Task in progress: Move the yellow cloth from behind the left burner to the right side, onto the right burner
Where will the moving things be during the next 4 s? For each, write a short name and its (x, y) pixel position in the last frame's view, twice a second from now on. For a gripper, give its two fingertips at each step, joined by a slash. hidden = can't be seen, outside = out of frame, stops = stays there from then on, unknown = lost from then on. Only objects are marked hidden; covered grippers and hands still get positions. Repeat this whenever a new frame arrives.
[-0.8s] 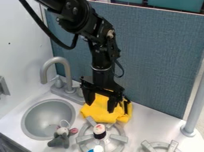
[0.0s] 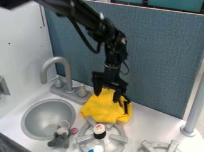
yellow cloth: (106, 108) (106, 108) (111, 111) (124, 119) (137, 126) (146, 132) (145, 130) (144, 128) (144, 128)
black robot gripper: (97, 96)/(115, 102) (96, 100)/(112, 107) (102, 106)/(117, 113) (117, 112)/(132, 120) (131, 119)/(147, 128) (140, 122)/(156, 132) (122, 107)/(140, 119) (107, 106)/(126, 120) (105, 107)/(123, 122)

